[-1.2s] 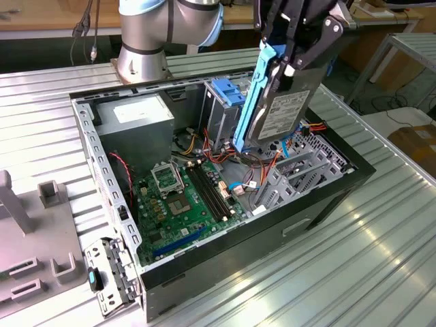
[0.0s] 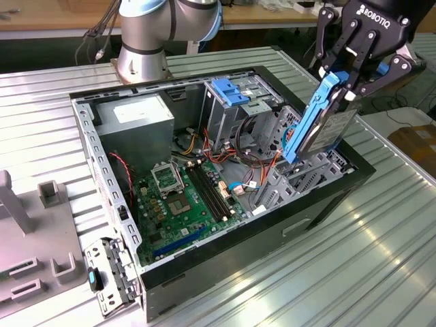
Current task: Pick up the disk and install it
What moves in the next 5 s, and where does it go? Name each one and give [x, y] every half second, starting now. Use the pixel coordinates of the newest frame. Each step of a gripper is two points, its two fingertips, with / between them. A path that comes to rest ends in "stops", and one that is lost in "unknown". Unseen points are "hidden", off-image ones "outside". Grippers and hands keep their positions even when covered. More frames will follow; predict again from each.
hard disk in blue caddy: [327, 112] [325, 115] [324, 118] [322, 121] [321, 124] [320, 125] [319, 127] [318, 129] [317, 131] stops
gripper: [323, 95]/[337, 107] [320, 96]/[333, 108] [319, 99]/[332, 111] [317, 102]/[329, 115] [314, 107]/[327, 119] [314, 108]/[326, 121] [313, 110]/[325, 122] [311, 112]/[323, 125] [310, 115]/[322, 127] stops

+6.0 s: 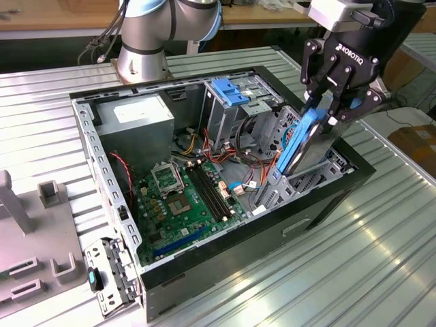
hard disk in blue caddy: [313, 141] [298, 165] [289, 180] stops
gripper: [310, 116]/[322, 129] [309, 115]/[323, 130] [310, 120]/[319, 130] [313, 130]/[314, 131] [314, 136]/[314, 136] [318, 139]/[318, 139] [320, 139]/[320, 140] [320, 139]/[320, 140] [320, 139]/[320, 140] [320, 139]/[320, 139] [326, 137]/[326, 137]

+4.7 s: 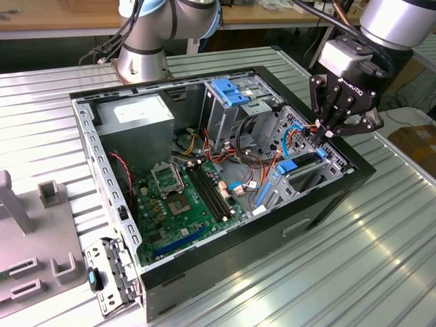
gripper: [320, 139]/[320, 139] [328, 135]/[328, 135] [329, 128]/[330, 128] [337, 122]/[337, 122] [338, 120]/[338, 120] [338, 120]/[338, 120] [337, 120]/[337, 120] [336, 120]/[337, 120] stops

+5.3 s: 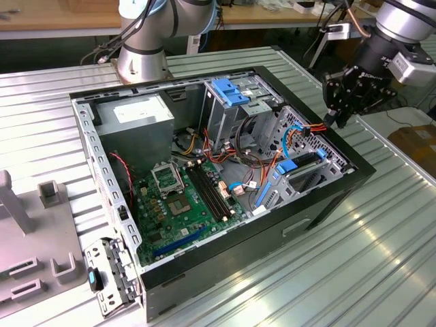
gripper: [331, 121]/[337, 122] [328, 121]/[337, 122] [325, 122]/[335, 123] [324, 123]/[334, 123] [323, 123]/[333, 123] [322, 122]/[331, 122] [321, 123]/[330, 122] [321, 124]/[331, 123] [322, 124]/[331, 123] [321, 124]/[331, 123] [325, 124]/[328, 123]

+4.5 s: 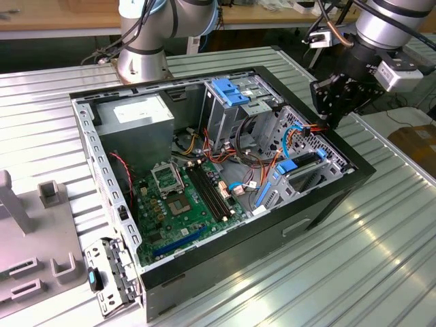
black power connector with red and orange wires: [326, 127] [326, 126] [327, 125] [326, 126] [324, 128] [323, 130] [322, 131] [322, 132] [322, 133] stops
gripper: [321, 124]/[331, 123] [325, 124]/[328, 123] [326, 121]/[330, 121] [327, 121]/[331, 122] [326, 123]/[330, 124] [322, 125]/[325, 126] [322, 127]/[326, 127] [323, 128]/[326, 129] stops

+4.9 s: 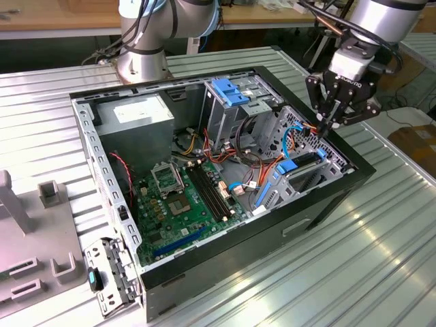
black power connector with red and orange wires: [320, 135] [318, 137] [317, 139] [316, 141] [314, 143] [313, 146] [312, 148] [311, 149] [310, 151] stops
gripper: [323, 130]/[326, 131] [321, 130]/[324, 132] [321, 131]/[324, 133] [320, 132]/[323, 134] [317, 134]/[320, 136] [316, 143]/[319, 146] [316, 144]/[318, 147] [315, 145]/[318, 148] [314, 146]/[317, 149] stops

